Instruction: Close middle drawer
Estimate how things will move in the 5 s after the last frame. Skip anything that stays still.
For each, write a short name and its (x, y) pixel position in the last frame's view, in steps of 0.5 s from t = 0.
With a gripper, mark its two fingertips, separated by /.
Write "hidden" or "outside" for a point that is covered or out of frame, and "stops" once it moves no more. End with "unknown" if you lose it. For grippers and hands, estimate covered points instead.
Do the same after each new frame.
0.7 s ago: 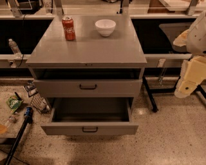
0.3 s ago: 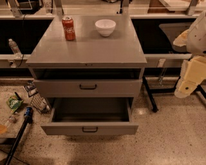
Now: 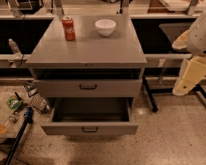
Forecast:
robot gripper with yellow fingers: (173, 46)/(176, 93) (155, 71)/(156, 91) (143, 87)/(143, 96) (134, 99)/(134, 104) (128, 107)/(128, 111) (120, 123)/(120, 127) (116, 128)/(116, 132) (114, 129)/(114, 132) (113, 129)/(113, 133) (112, 130)/(111, 134) (110, 130)/(110, 133)

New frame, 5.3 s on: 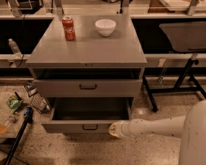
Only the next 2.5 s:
gray drawer with black handle: (90, 116) (90, 113) (91, 109) (91, 107) stops
robot gripper with yellow fingers: (110, 129)/(110, 132) (111, 123)/(111, 126) (112, 117)/(112, 121) (113, 113)/(113, 116) stops

